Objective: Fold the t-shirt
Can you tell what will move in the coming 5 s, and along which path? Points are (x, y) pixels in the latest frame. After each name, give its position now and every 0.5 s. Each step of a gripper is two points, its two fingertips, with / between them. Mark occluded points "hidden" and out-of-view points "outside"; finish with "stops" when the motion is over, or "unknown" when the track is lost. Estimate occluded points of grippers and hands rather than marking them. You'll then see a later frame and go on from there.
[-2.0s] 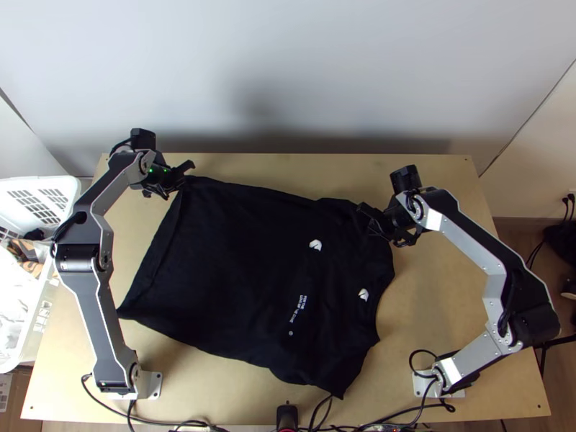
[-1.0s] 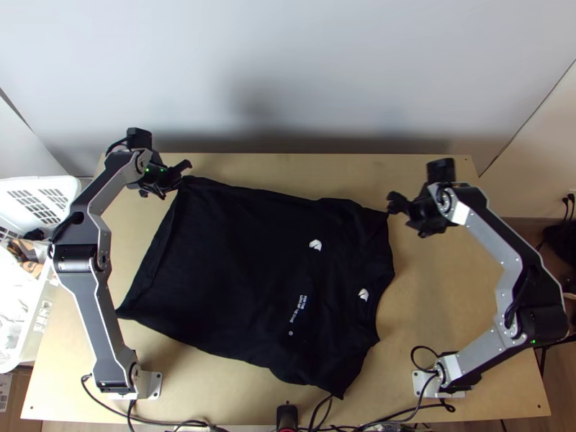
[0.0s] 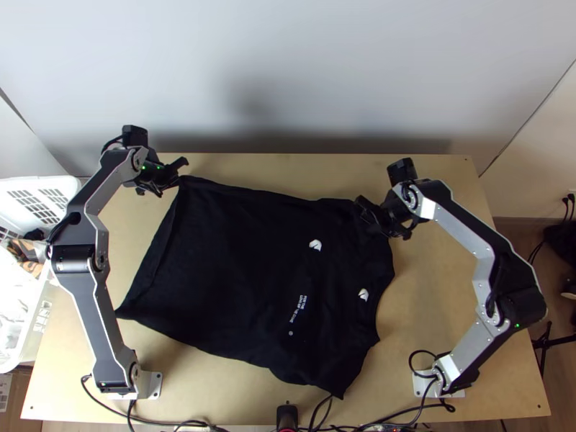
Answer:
robot's right gripper: (356, 225)/(365, 231) (369, 162)/(373, 166) (377, 166)/(390, 181) (335, 213)/(349, 226) (331, 200)/(332, 200) (333, 171)/(346, 182) (338, 200)/(354, 213) (333, 202)/(334, 203) (325, 148)/(342, 163) (377, 170)/(396, 190) (379, 202)/(396, 218)

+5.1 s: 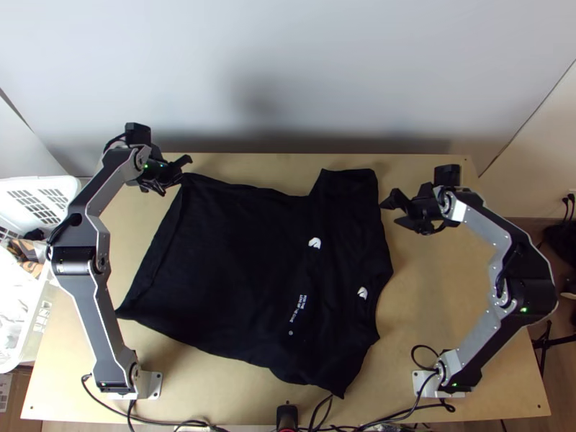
black t-shirt: (272, 272) (272, 272) (272, 272) (272, 272) (272, 272) (272, 272) (272, 272) (272, 273) (269, 276) (267, 280) (266, 283)
robot's left gripper: (187, 180)/(187, 180) (187, 179)/(187, 179) (186, 180)/(186, 180) (185, 179)/(185, 179) (184, 177)/(184, 177) (180, 176)/(180, 176) (178, 183)/(178, 183) (174, 190)/(174, 190) (171, 197)/(171, 197) (171, 201)/(171, 201) (166, 207)/(166, 207)
robot's right gripper: (375, 205)/(392, 221) (360, 206)/(376, 221) (355, 194)/(370, 208) (364, 184)/(374, 193) (374, 191)/(374, 191) (382, 186)/(382, 186) (392, 179)/(392, 179) (390, 178)/(390, 178) (380, 200)/(380, 200) (372, 235)/(372, 235) (375, 261)/(375, 261)

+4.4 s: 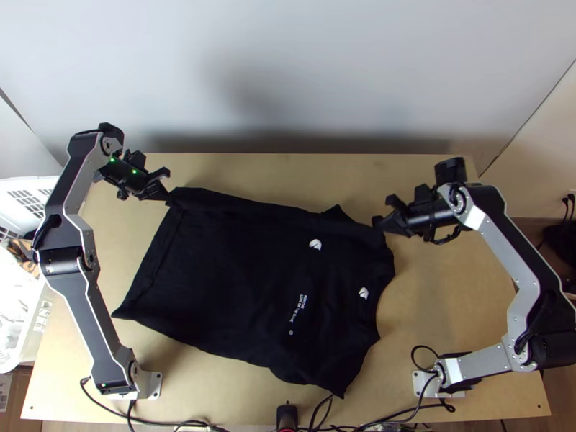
robot's left gripper: (171, 200)/(171, 200) (168, 206)/(168, 206) (161, 211)/(161, 211) (162, 213)/(162, 213) (161, 212)/(167, 209) (145, 204)/(165, 196) (152, 237)/(174, 234) (139, 266)/(164, 261) (151, 245)/(176, 240) (169, 222)/(193, 219) (168, 222)/(191, 218)
robot's right gripper: (374, 227)/(374, 227) (374, 255)/(374, 255) (379, 281)/(379, 281) (367, 286)/(375, 289) (354, 284)/(378, 293) (358, 265)/(383, 273) (345, 329)/(376, 328) (339, 353)/(373, 351) (338, 279)/(368, 283) (372, 247)/(400, 257) (374, 250)/(393, 258)

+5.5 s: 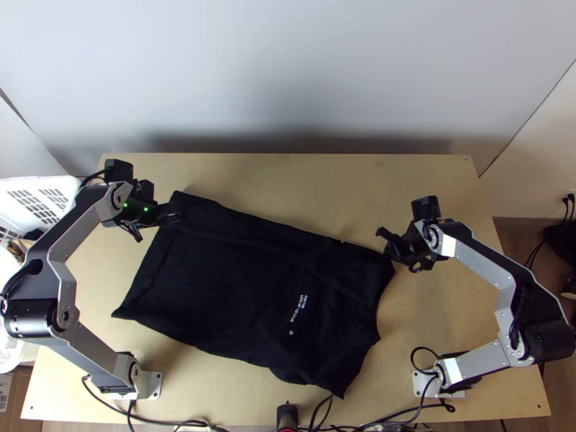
black t-shirt: (263, 289) (264, 288) (267, 282) (275, 267) (283, 252) stops
robot's left gripper: (165, 224)/(189, 219) (162, 223)/(186, 218) (161, 223)/(185, 218) (160, 223)/(184, 218) (161, 224)/(185, 218) (163, 223)/(186, 218) (167, 232)/(191, 228) (185, 240)/(209, 239) stops
robot's right gripper: (381, 254)/(384, 256) (382, 248)/(383, 249) (379, 224)/(380, 224) (377, 194)/(378, 195) (376, 166)/(376, 167) (370, 147)/(391, 159) (375, 209)/(406, 221) (383, 292)/(415, 295) (375, 284)/(400, 290) (370, 270)/(384, 276) (378, 256)/(379, 258)

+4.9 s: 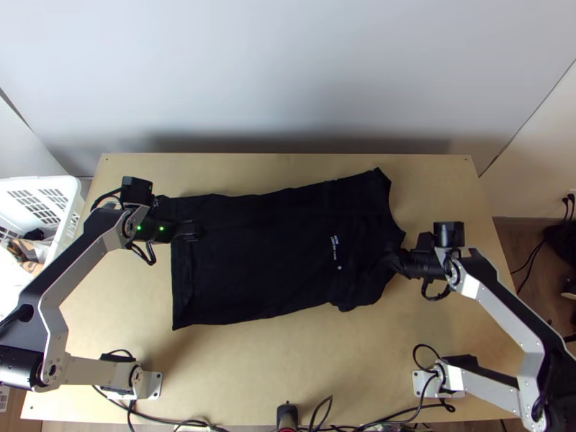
robot's right gripper: (378, 260)/(380, 262) (369, 245)/(369, 245) (356, 222)/(356, 222) (335, 201)/(358, 213) (372, 235)/(397, 253) (357, 245)/(376, 260) (377, 257)/(377, 257) (381, 297)/(381, 298) (359, 318)/(372, 323) (359, 277)/(387, 291) (380, 293)/(403, 306)

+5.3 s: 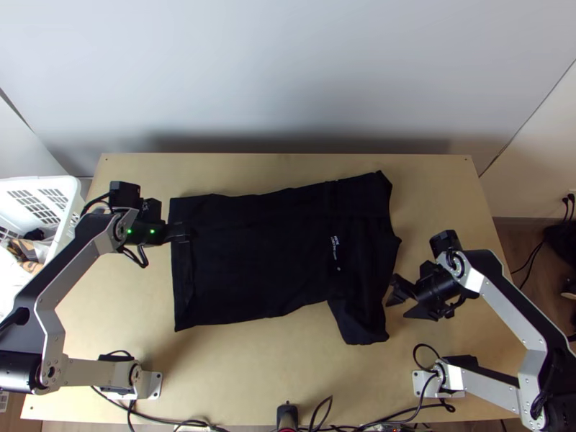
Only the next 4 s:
robot's left gripper: (176, 240)/(200, 237) (175, 236)/(199, 234) (174, 236)/(198, 233) (173, 236)/(197, 233) (174, 236)/(198, 233) (173, 235)/(197, 232) (161, 288)/(187, 281) (170, 318)/(197, 313) (179, 321)/(204, 318)
robot's right gripper: (384, 305)/(403, 316) (384, 308)/(394, 314) (374, 298)/(384, 303) (374, 301)/(385, 306) (376, 306)/(386, 311) (376, 307)/(376, 307) (381, 306)/(381, 306) (381, 303)/(381, 303) (386, 303)/(386, 303)

